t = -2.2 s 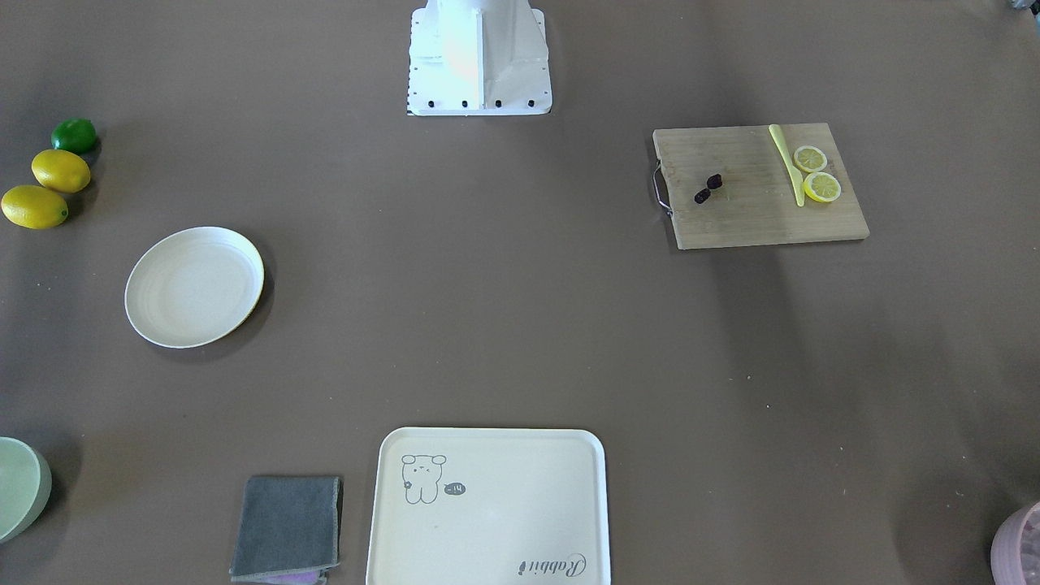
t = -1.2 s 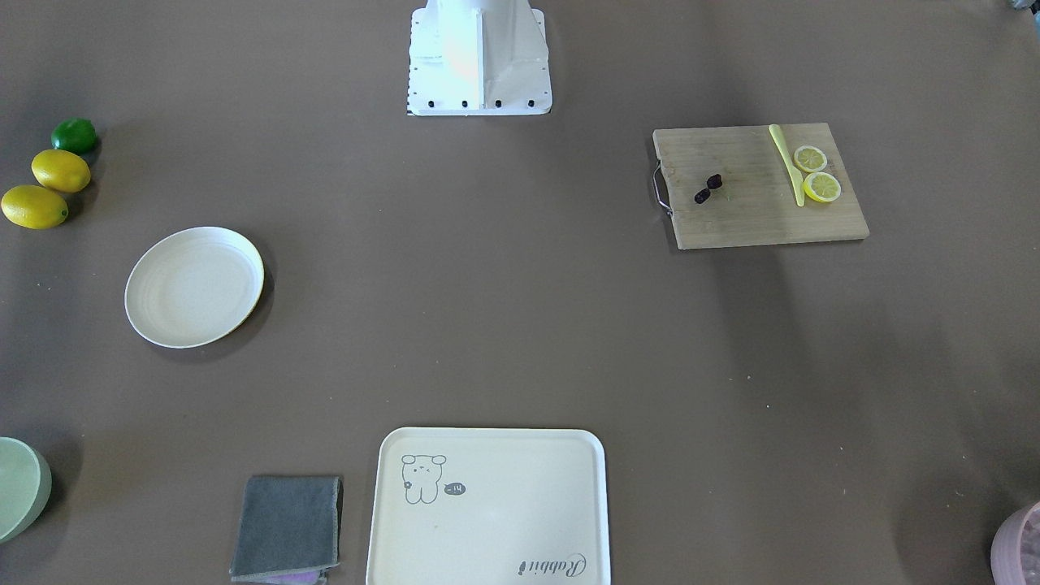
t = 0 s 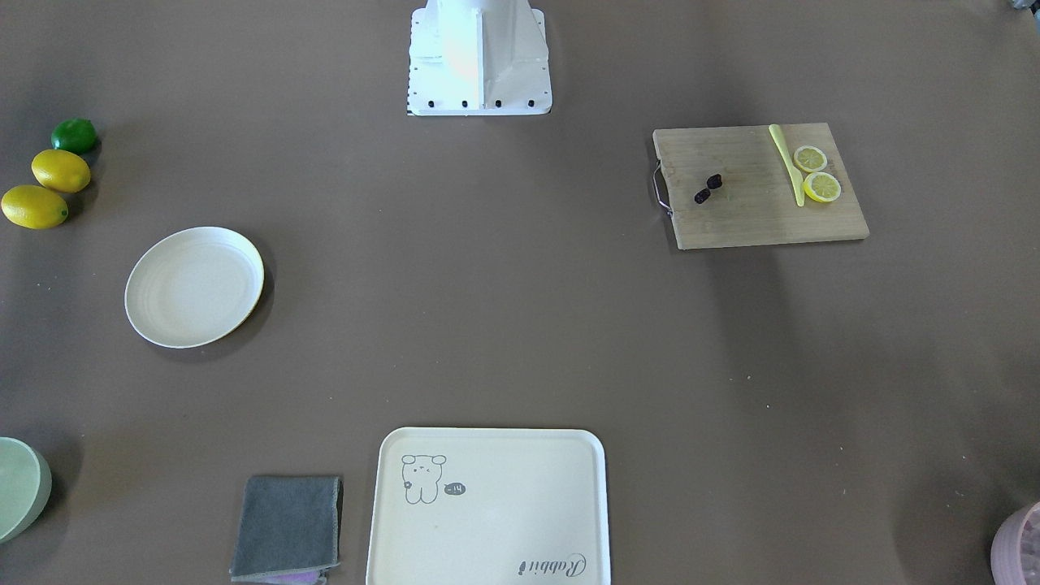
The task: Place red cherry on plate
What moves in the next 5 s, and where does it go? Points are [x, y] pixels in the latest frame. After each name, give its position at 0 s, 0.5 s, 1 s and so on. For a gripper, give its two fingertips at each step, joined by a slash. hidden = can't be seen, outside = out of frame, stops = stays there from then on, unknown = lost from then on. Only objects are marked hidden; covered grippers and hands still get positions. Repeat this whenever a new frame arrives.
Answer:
pair of dark red cherries: [709, 188] [709, 188] [709, 188] [709, 188] [709, 188] [709, 188] [707, 189] [705, 189] [702, 190] [686, 193] [667, 197]
robot's left gripper: outside [1026, 206]/[967, 187] [880, 208]/[830, 189] [781, 189]/[736, 176] [748, 180]/[703, 170] [733, 181]/[698, 173] [727, 183]/[703, 178] [722, 184]/[706, 180] [715, 181]/[708, 180] [694, 181]/[688, 179] [669, 187]/[663, 185]
robot's right gripper: outside outside outside outside outside outside outside outside outside [53, 264]/outside [127, 297]/[64, 315]

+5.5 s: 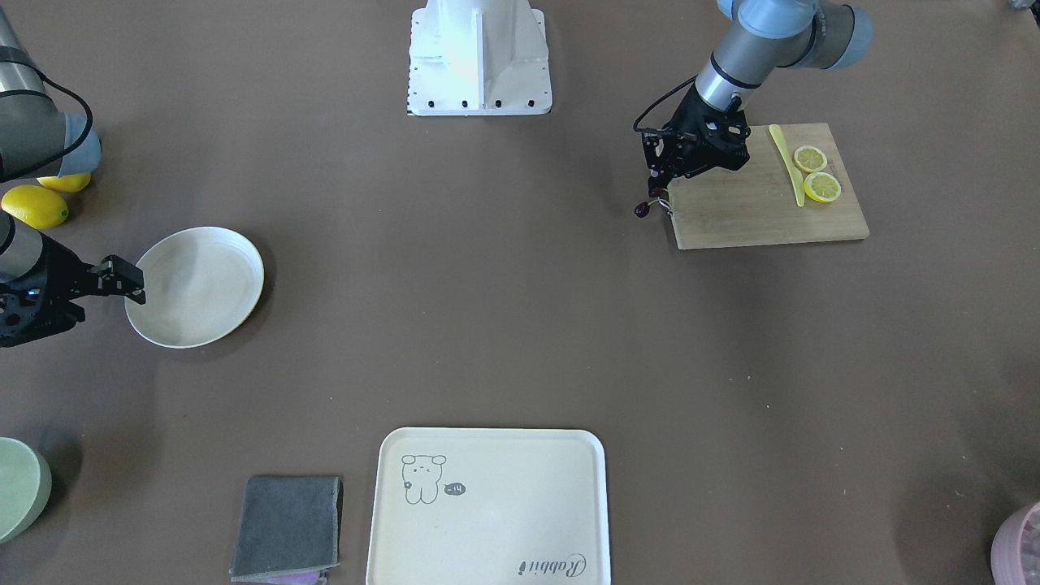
pair of dark red cherries: [648, 200] [628, 198] [608, 197] [588, 195] [560, 194] [534, 193] [527, 192] [520, 192] [513, 192] stops
round white plate: [195, 288] [230, 280] [265, 271] [300, 263] [403, 235] [499, 208] stops
robot's left gripper: [659, 189]/[652, 187] [654, 188]/[647, 186] [644, 185]/[638, 183] [598, 181]/[591, 180] [554, 177]/[547, 176] [542, 179]/[535, 178] [533, 177]/[525, 176] [529, 176]/[521, 176] [522, 178]/[512, 178] [523, 178]/[497, 176] [562, 193]/[509, 188]
robot's right gripper: [142, 298]/[85, 315] [143, 298]/[114, 307] [147, 294]/[144, 295] [236, 274]/[233, 274] [380, 229]/[377, 229] [443, 208]/[441, 208] [455, 209]/[444, 211] [435, 210]/[388, 216] [388, 212]/[335, 220] [371, 217]/[319, 225] [324, 237]/[269, 248]

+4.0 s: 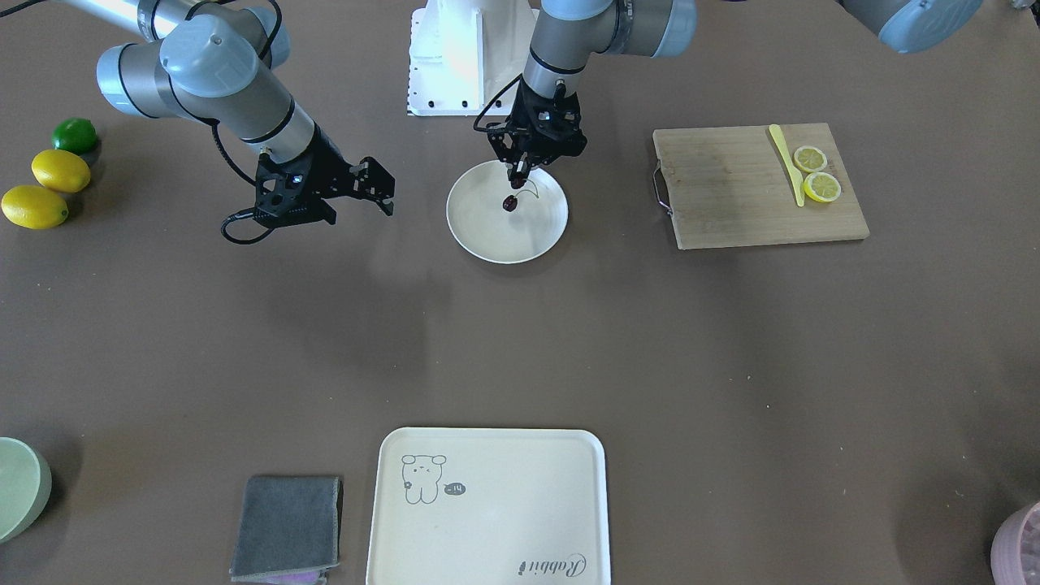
robot's left gripper: [523, 179]/[513, 178] [522, 178]/[498, 176] [557, 190]/[505, 185] [679, 239]/[619, 232] [931, 259]/[862, 240] outside outside stops
robot's right gripper: [389, 211]/[337, 220] [372, 217]/[320, 224] [330, 235]/[275, 245] [234, 252]/[174, 267] [115, 246]/[51, 265] outside outside outside outside stops

